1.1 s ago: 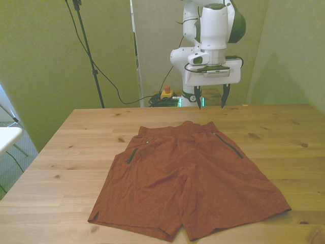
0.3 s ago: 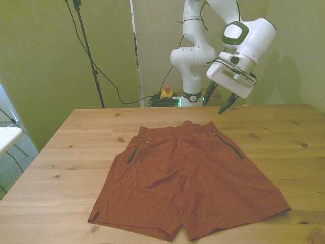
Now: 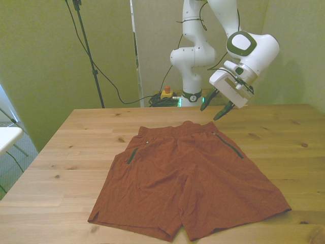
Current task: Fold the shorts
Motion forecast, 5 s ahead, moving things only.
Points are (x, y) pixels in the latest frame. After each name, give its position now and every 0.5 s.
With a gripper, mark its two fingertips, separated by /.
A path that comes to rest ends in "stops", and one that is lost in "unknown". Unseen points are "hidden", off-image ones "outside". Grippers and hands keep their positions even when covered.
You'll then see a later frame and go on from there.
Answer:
rust-orange shorts: (186, 184) (186, 184) (186, 184) (186, 184) (186, 184) (188, 182) (184, 179) (178, 179) (174, 179) (170, 180) (170, 180)
gripper: (204, 111)/(215, 119) (201, 118)/(212, 126) (201, 120)/(213, 128) (206, 124)/(213, 128) (209, 127)/(212, 129) (217, 120)/(217, 120) (195, 103)/(195, 103) (166, 117)/(166, 117) (151, 127)/(151, 128) (142, 120)/(153, 122) (183, 122)/(202, 130)

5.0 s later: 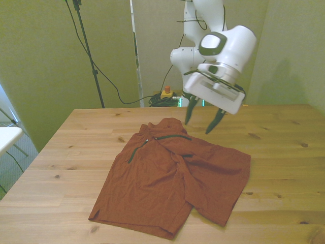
rust-orange shorts: (170, 180) (170, 180) (170, 180) (170, 180) (169, 181) (169, 181) (164, 181) (157, 182) (152, 183) (148, 181) (142, 180)
gripper: (183, 122)/(202, 130) (223, 140)/(238, 146) (228, 152)/(244, 157) (225, 155)/(242, 160) (227, 158)/(237, 162) (230, 161)/(232, 161) (220, 150)/(220, 150) (171, 141)/(171, 141) (142, 147)/(142, 147) (110, 142)/(110, 142) (90, 143)/(90, 143)

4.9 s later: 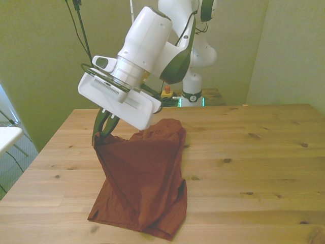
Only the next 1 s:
gripper: (94, 144)/(94, 144) (79, 140)/(82, 143) (127, 134)/(141, 139)

